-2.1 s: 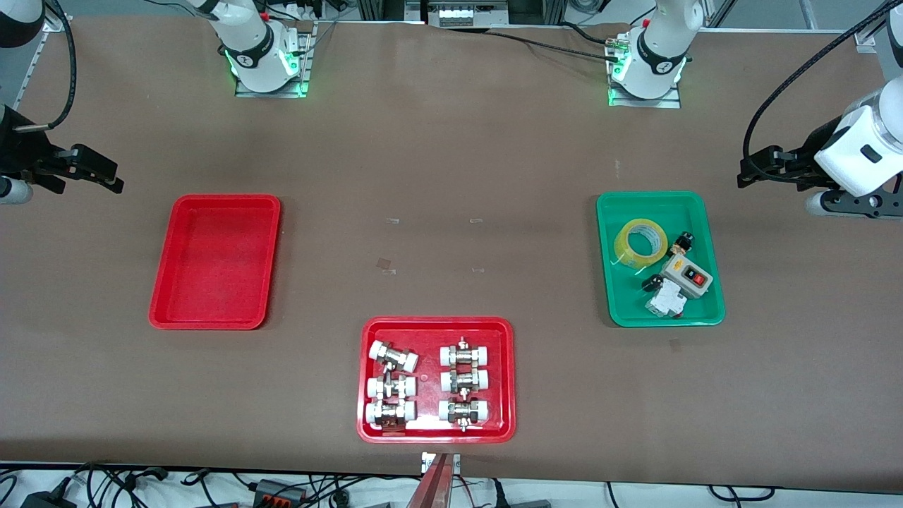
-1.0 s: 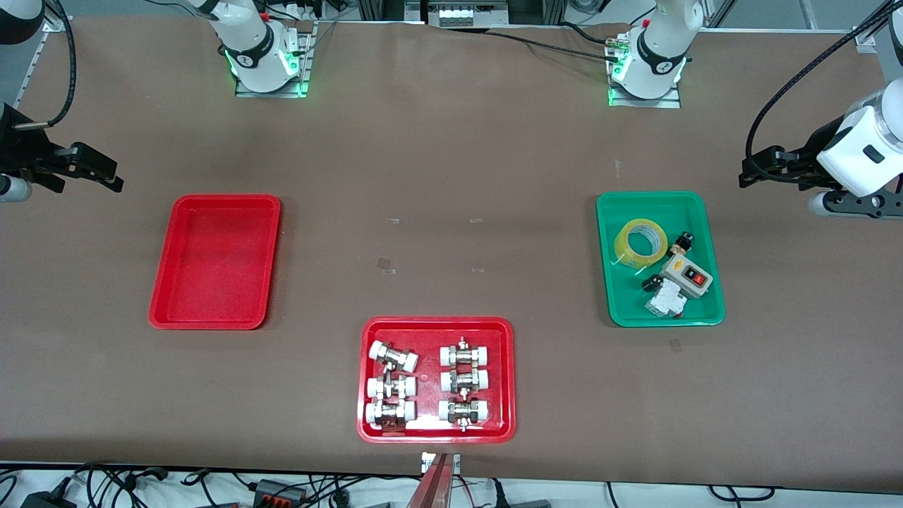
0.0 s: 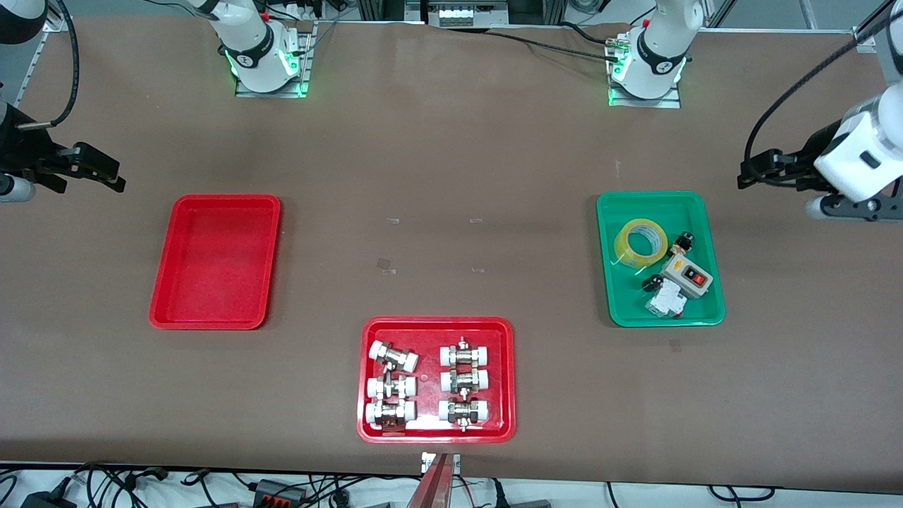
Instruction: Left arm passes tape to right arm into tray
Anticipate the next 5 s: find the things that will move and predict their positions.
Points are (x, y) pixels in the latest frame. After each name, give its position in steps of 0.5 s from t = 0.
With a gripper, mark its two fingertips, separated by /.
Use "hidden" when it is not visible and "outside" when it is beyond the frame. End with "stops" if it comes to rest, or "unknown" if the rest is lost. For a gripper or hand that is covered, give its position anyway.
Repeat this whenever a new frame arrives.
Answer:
yellow tape roll: (641, 243) (641, 243) (641, 243) (641, 243) (641, 243) (641, 243) (641, 243) (641, 243) (642, 242) (653, 236) (652, 219)
robot's left gripper: (739, 185)/(793, 187) (709, 240)/(754, 241) (669, 246)/(708, 245) (658, 245)/(695, 241) (650, 246)/(685, 241) (648, 242)/(683, 237) (647, 240)/(675, 233) (654, 238)/(663, 236) (654, 238)/(662, 236) (666, 232)/(674, 230) (695, 209)/(705, 207)
robot's right gripper: (66, 188)/(120, 187) (66, 188)/(120, 187) (69, 190)/(123, 189) (72, 189)/(125, 188) (73, 187)/(126, 187) (73, 187)/(126, 187) (73, 187)/(125, 187) (73, 187)/(125, 187) (74, 185)/(127, 184) (69, 186)/(122, 186) (97, 199)/(149, 197)

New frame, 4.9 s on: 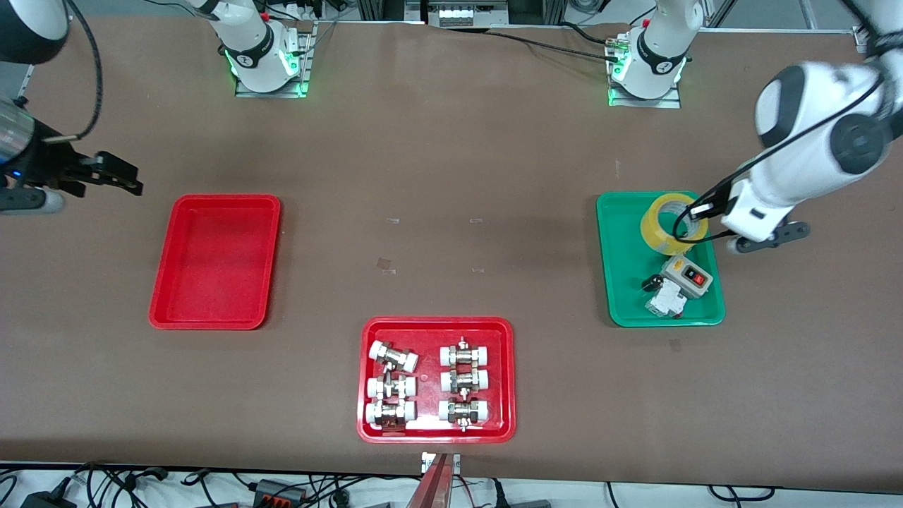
yellow tape roll: (673, 223) (598, 208) (507, 216) (436, 241) (397, 239) (380, 239) (374, 242) (372, 244) (372, 245) (369, 246) (363, 248)
robot's left gripper: (691, 217)/(701, 214) (660, 192)/(670, 191) (505, 203)/(514, 201) (453, 237)/(461, 235) (410, 226)/(418, 223) (393, 228)/(400, 224) (387, 230)/(394, 226) (386, 231)/(392, 226) (385, 233)/(391, 228) (383, 235)/(391, 229) (406, 270)/(431, 250)
robot's right gripper: (87, 193)/(140, 191) (128, 210)/(179, 204) (193, 221)/(237, 210) (251, 226)/(284, 216) (296, 233)/(325, 222) (329, 248)/(350, 232) (334, 252)/(354, 235) (344, 251)/(363, 235) (353, 247)/(365, 237) stops

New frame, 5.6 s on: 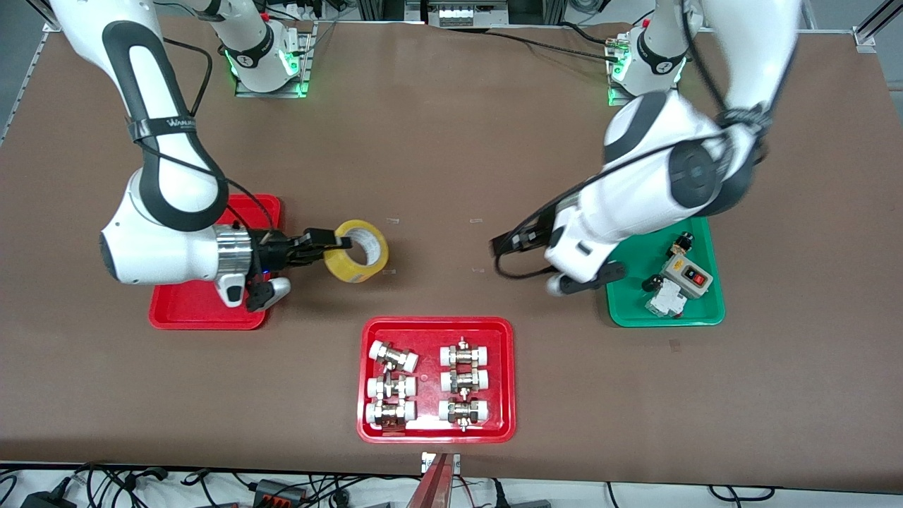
yellow tape roll: (356, 251) (272, 269) (218, 260) (218, 258) (225, 258) (217, 258) (216, 260) (212, 267) stops
robot's left gripper: (493, 250)/(534, 241) (626, 207)/(680, 209) (696, 197)/(751, 196) (688, 183)/(743, 181) (695, 188)/(750, 185) (730, 187)/(784, 181) stops
robot's right gripper: (337, 252)/(349, 243) (254, 266)/(263, 263) (202, 254)/(207, 255) (205, 251)/(209, 252) (211, 254)/(215, 254) (205, 257)/(214, 255) (189, 260)/(209, 252) (167, 263)/(197, 252) (133, 252)/(179, 249) (54, 234)/(110, 233) (41, 243)/(99, 244)

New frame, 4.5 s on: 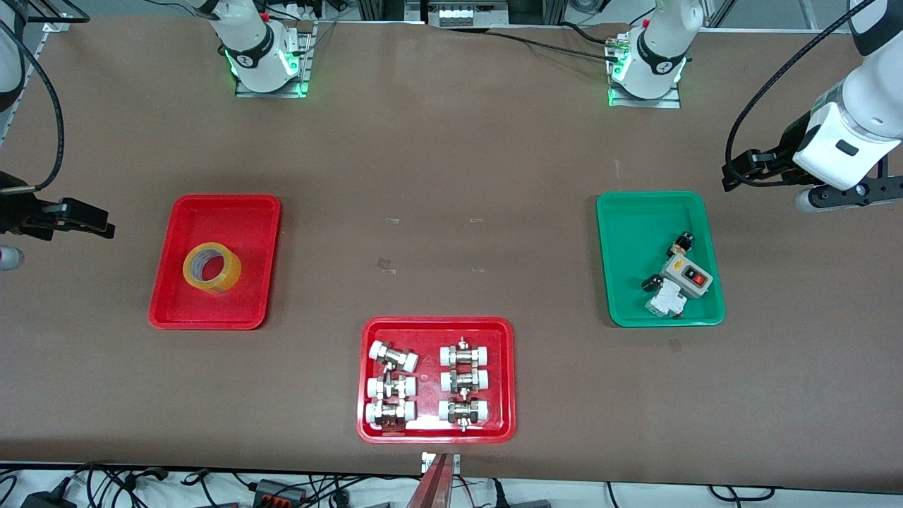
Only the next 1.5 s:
robot's right gripper: (54, 234)/(110, 233) (41, 243)/(100, 244) (41, 232)/(100, 233) (59, 200)/(114, 201)

